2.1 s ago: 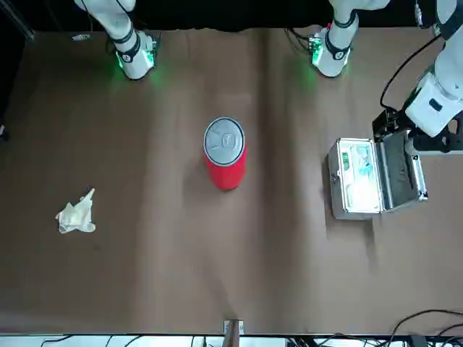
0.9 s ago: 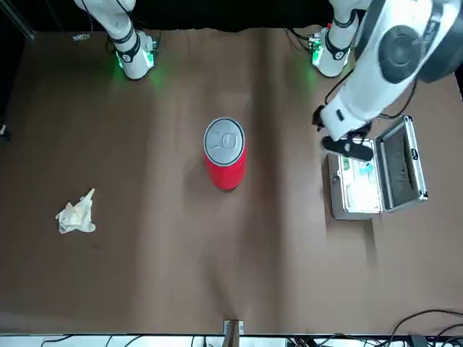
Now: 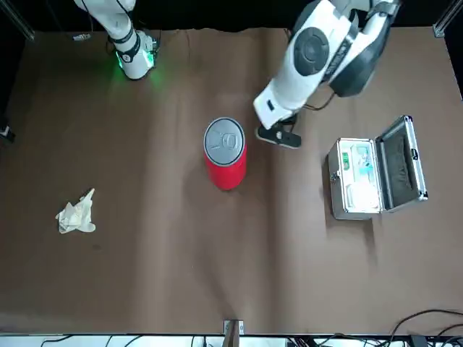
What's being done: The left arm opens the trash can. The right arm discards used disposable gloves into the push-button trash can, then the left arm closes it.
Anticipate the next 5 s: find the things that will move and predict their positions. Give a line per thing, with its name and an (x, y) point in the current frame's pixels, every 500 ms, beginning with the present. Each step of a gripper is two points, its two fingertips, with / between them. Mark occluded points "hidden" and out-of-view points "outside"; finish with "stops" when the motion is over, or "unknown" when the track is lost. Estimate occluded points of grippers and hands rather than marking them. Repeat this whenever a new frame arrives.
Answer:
left gripper: (12, 142)/(14, 136) (19, 185)/(21, 179) (42, 226)/(43, 220) (73, 227)/(73, 221) (89, 220)/(89, 214) (89, 218)/(89, 211) (91, 217)/(91, 210) (88, 216)/(87, 210) (86, 217)/(85, 211) (84, 217)/(83, 213) (82, 218)/(82, 214)
right gripper: (263, 124)/(268, 125) (236, 126)/(241, 127) (215, 130)/(219, 131) (212, 134)/(216, 135) (212, 138)/(216, 138) (212, 140)/(216, 141) (212, 141)/(216, 142) (217, 143)/(221, 144) (230, 146)/(234, 147) (243, 148)/(246, 150) (263, 149)/(266, 152)

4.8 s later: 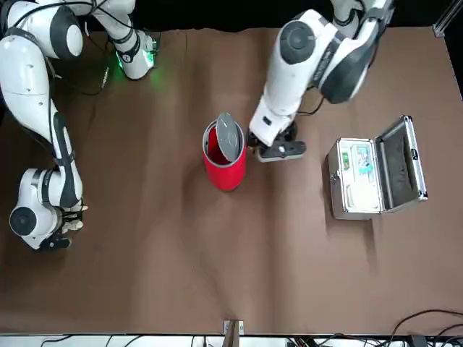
white disposable glove: (72, 218) (73, 219) (73, 220) (76, 219) (114, 192) (151, 169) (188, 148) (204, 138) (209, 137) (212, 140) (214, 144)
left gripper: (82, 218)/(82, 213) (82, 219)/(82, 214) (82, 221)/(82, 216) (84, 220)/(84, 215) (122, 192)/(121, 187) (160, 169)/(159, 164) (198, 147)/(197, 142) (214, 137)/(212, 132) (218, 136)/(216, 131) (219, 140)/(218, 135) (220, 144)/(219, 139)
right gripper: (250, 150)/(254, 152) (281, 149)/(285, 151) (312, 148)/(316, 150) (344, 147)/(347, 150) (375, 144)/(378, 148) stops

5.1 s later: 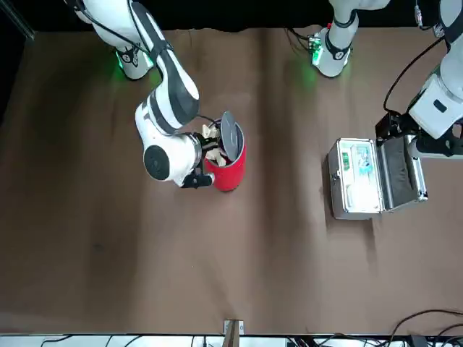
left gripper: (220, 145)/(219, 140) (221, 145)/(221, 140) (221, 146)/(219, 138) (218, 147)/(217, 139) (215, 146)/(214, 140) (209, 148)/(208, 143) (150, 175)/(150, 170) (77, 182)/(77, 177) (34, 151)/(37, 146) (36, 130)/(38, 125) (42, 121)/(45, 116)
right gripper: (377, 143)/(381, 145) (377, 143)/(381, 145) (377, 143)/(381, 145) (373, 143)/(377, 145) (369, 142)/(373, 144) (362, 141)/(366, 143) (318, 126)/(322, 128) (271, 124)/(274, 126) (233, 129)/(236, 131) (219, 132)/(222, 135) (213, 136)/(217, 138)

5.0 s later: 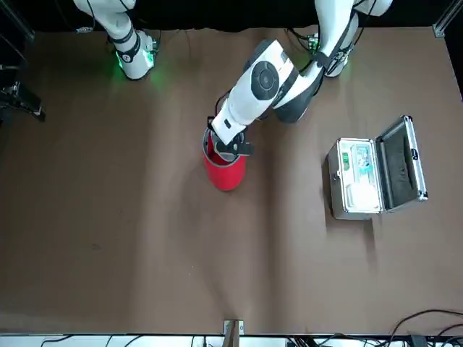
left gripper: (42, 121)/(45, 116) (44, 127)/(47, 122) (48, 130)/(50, 125) (48, 131)/(50, 126) (46, 130)/(48, 125) (46, 129)/(49, 124) (48, 130)/(50, 125) (50, 131)/(52, 126) (51, 131)/(53, 126) (53, 128)/(56, 123) (55, 127)/(57, 122)
right gripper: (213, 136)/(217, 138) (211, 139)/(215, 141) (211, 144)/(215, 145) (211, 144)/(215, 145) (211, 143)/(215, 145) (212, 144)/(215, 145) (217, 143)/(221, 146) (222, 143)/(226, 146) (238, 146)/(241, 150) (279, 160)/(283, 163) (317, 167)/(321, 170)

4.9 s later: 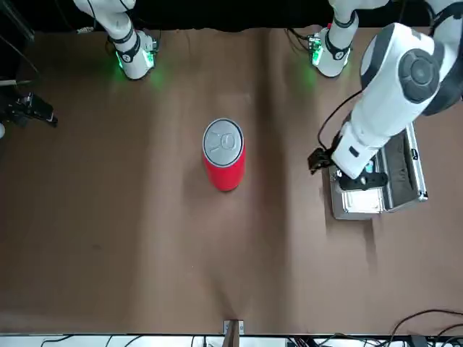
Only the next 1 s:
right gripper: (310, 171)/(313, 173) (338, 157)/(342, 159) (367, 143)/(371, 145)

